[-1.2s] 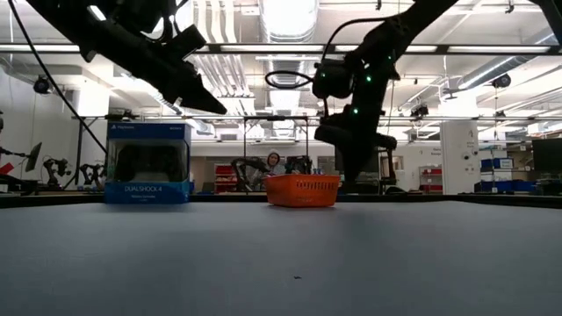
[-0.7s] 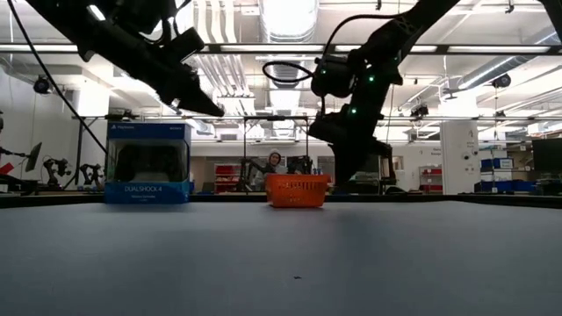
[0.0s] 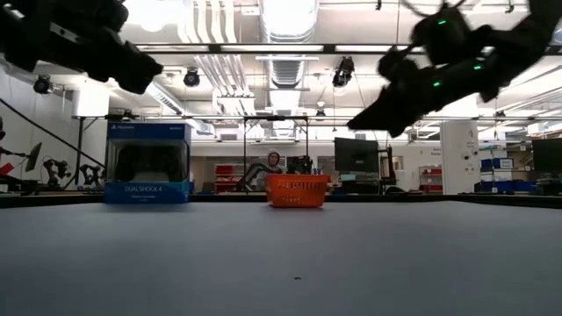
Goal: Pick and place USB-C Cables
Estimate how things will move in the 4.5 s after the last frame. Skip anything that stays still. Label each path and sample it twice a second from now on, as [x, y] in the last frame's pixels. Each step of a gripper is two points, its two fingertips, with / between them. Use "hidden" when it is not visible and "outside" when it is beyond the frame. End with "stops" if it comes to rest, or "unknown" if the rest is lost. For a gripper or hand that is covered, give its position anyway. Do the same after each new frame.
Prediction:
robot's left gripper: [161, 60]/[161, 60] [139, 52]/[139, 52] [128, 59]/[128, 59] stops
robot's right gripper: [343, 126]/[343, 126] [394, 67]/[394, 67] [424, 71]/[424, 71] [443, 57]/[443, 57] [453, 44]/[453, 44] stops

